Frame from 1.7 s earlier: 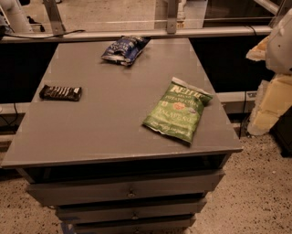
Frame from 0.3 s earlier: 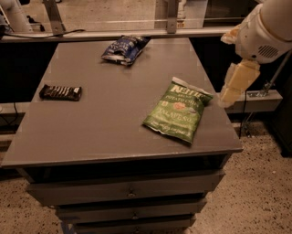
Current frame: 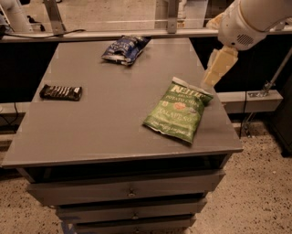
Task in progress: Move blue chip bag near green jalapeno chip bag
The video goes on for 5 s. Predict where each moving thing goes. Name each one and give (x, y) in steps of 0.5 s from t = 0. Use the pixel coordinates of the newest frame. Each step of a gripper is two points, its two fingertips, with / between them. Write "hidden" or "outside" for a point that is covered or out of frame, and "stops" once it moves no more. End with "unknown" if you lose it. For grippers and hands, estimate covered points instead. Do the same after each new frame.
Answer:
robot gripper: (205, 88)/(203, 84) (185, 68)/(183, 65) (172, 59)/(170, 56) (161, 55)/(160, 52) (141, 57)/(141, 54) (128, 53)/(128, 49) (120, 53)/(120, 50) (115, 57)/(116, 53) (113, 61)/(113, 57) (119, 57)/(121, 53) (125, 53)/(129, 52)

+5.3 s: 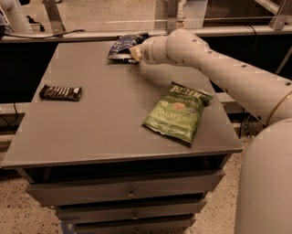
blue chip bag: (128, 48) (130, 48) (132, 48) (134, 50) (136, 54) (140, 59) (145, 68) (154, 78) (159, 85) (158, 88) (158, 90)
robot gripper: (130, 50)/(133, 51) (134, 46)/(136, 49) (138, 42)/(141, 45) (139, 43)/(141, 46) (140, 46)/(142, 49) (145, 50)/(147, 53) (153, 58)/(156, 61) (163, 72)/(166, 74) (170, 85)/(172, 86) (162, 90)/(164, 87) (146, 94)/(145, 89)

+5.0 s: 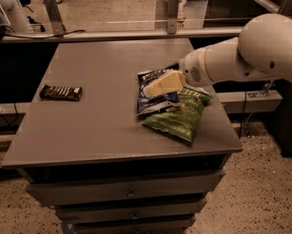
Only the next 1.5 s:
robot gripper: (146, 94)/(145, 89) (153, 93)/(153, 88) (182, 96)/(182, 91) (205, 97)/(204, 92)

